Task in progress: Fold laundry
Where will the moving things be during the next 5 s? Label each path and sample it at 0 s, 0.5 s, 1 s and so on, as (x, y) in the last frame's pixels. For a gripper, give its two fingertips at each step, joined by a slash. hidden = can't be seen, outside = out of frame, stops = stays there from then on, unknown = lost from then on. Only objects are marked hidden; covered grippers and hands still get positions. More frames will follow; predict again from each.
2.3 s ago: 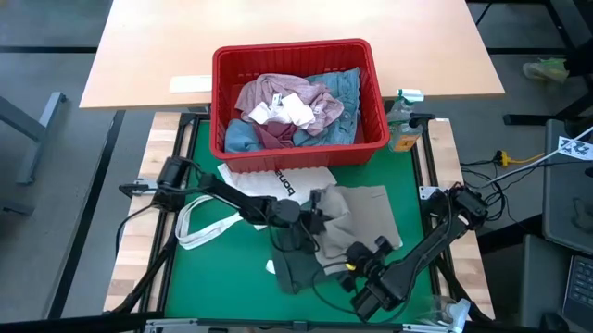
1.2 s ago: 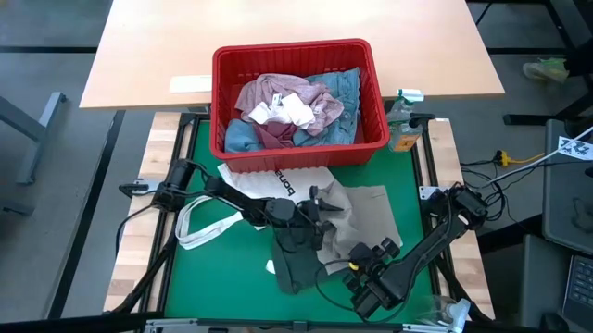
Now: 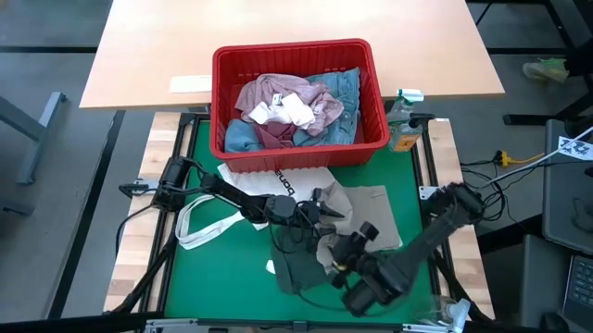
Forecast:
robot's left gripper: (344, 219)/(343, 231) (343, 215)/(343, 228) (334, 219)/(335, 232) (318, 248)/(316, 261) (312, 254)/(310, 266) (318, 258)/(316, 270) stops
robot's right gripper: (329, 244)/(337, 233) (347, 231)/(356, 223) (354, 233)/(364, 226) (359, 235)/(368, 225) (332, 252)/(338, 240) (327, 255)/(333, 244) (338, 228)/(345, 219) (352, 212)/(359, 203) (365, 209)/(372, 201) (348, 223)/(356, 214) (334, 243)/(342, 234)

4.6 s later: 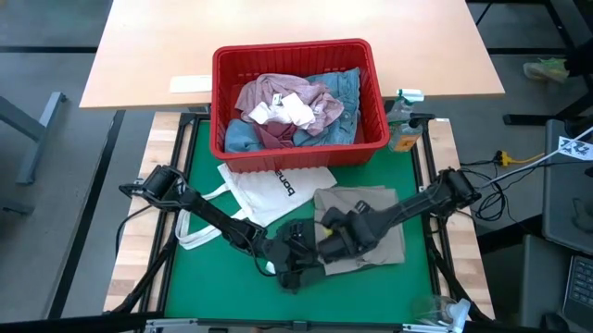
robot's right gripper: (338, 232)/(346, 223) (336, 241)/(344, 232) (345, 234)/(346, 233) (352, 215)/(353, 215) (361, 202)/(361, 201) (386, 192)/(386, 192) (395, 197)/(397, 194) (391, 208)/(397, 200) (361, 220)/(368, 211) (335, 247)/(340, 237) (348, 250)/(352, 241)

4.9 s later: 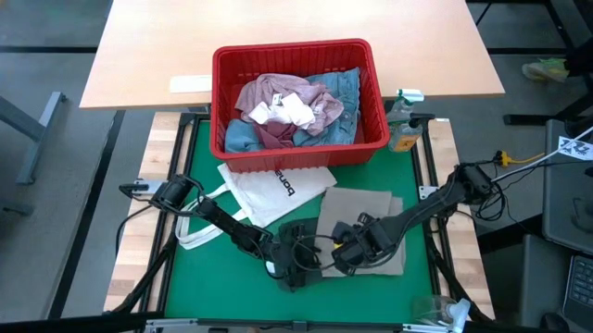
robot's left gripper: (321, 253)/(321, 265) (321, 253)/(321, 265) (322, 255)/(322, 267) (324, 262)/(323, 274) (312, 232)/(315, 243) (313, 219)/(318, 226) (317, 216)/(322, 222) (327, 218)/(330, 223) stops
robot's right gripper: (345, 250)/(350, 240) (371, 261)/(377, 251) (385, 280)/(391, 270) (389, 284)/(394, 274) (391, 271)/(396, 261) (380, 250)/(386, 240) (375, 249)/(381, 238) (370, 253)/(376, 243) (373, 257)/(379, 247) (363, 286)/(366, 274) (375, 283)/(377, 272)

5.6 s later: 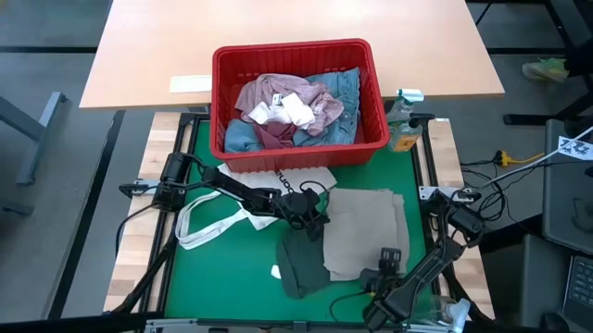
robot's left gripper: (330, 221)/(330, 221) (329, 222)/(329, 222) (329, 223)/(329, 223) (329, 223)/(329, 223) (329, 222)/(329, 222) (329, 222)/(329, 222) (329, 223)/(329, 223) (329, 223)/(329, 223) (329, 223)/(329, 223) (321, 223)/(321, 223) (314, 222)/(314, 222)
robot's right gripper: (385, 274)/(386, 263) (385, 269)/(385, 269) (388, 274)/(389, 265) (394, 275)/(396, 264) (395, 277)/(397, 267) (394, 278)/(395, 267) (395, 277)/(396, 268) (395, 271)/(395, 270) (400, 270)/(400, 266) (399, 279)/(402, 268) (394, 277)/(395, 265)

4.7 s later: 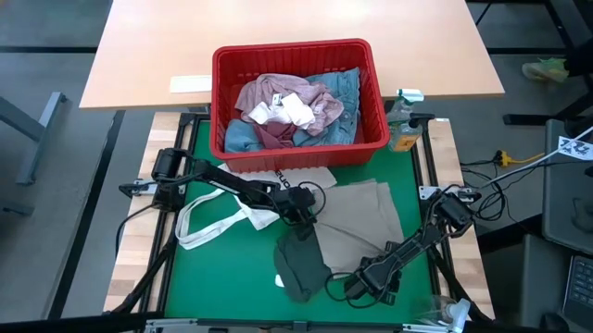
beige and dark green garment: (338, 237) (338, 237) (337, 237) (337, 237) (337, 237) (333, 238) (326, 241) (321, 242) (312, 241) (307, 240) (307, 241)
robot's left gripper: (316, 222)/(316, 222) (314, 222)/(314, 222) (314, 222)/(314, 222) (315, 222)/(315, 222) (315, 222)/(315, 222) (318, 216)/(318, 216) (317, 208)/(317, 208) (312, 205)/(312, 205) (290, 211)/(290, 211) (285, 215)/(285, 215) (283, 220)/(283, 220)
robot's right gripper: (399, 279)/(401, 268) (385, 274)/(384, 262) (393, 261)/(392, 251) (394, 257)/(393, 247) (392, 251)/(392, 250) (385, 255)/(385, 255) (370, 272)/(370, 272) (361, 273)/(361, 273) (356, 251)/(356, 251) (355, 246)/(355, 241) (355, 243)/(355, 232)

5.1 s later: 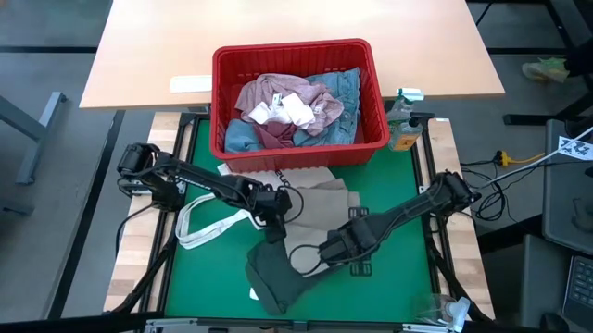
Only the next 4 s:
robot's right gripper: (360, 249)/(359, 238) (356, 220)/(357, 209) (356, 200)/(357, 190) (359, 198)/(365, 193) (348, 198)/(354, 195) (346, 195)/(347, 195) (344, 197)/(347, 195) (335, 202)/(341, 198) (334, 200)/(335, 199)

